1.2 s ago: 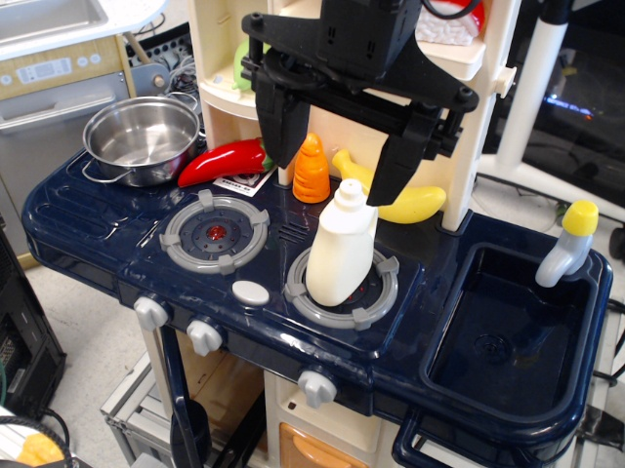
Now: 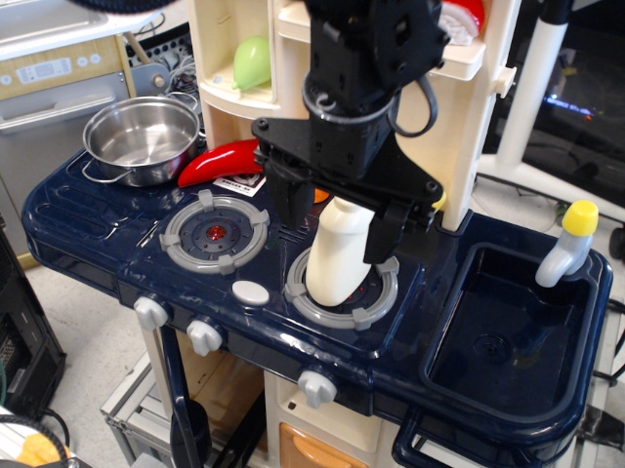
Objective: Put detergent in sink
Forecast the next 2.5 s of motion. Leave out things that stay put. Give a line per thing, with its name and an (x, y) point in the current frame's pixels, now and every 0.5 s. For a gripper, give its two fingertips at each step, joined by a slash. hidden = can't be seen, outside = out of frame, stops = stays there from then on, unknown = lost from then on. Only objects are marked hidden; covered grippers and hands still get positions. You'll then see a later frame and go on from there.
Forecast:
white detergent bottle: (342, 249) (342, 249) (342, 252) (407, 286) (473, 320) (502, 349)
black robot gripper: (296, 229)/(370, 262) (304, 237)/(373, 269) (318, 251)/(365, 271) (378, 285)/(435, 306) (438, 320)/(502, 341) (464, 331)/(546, 351)

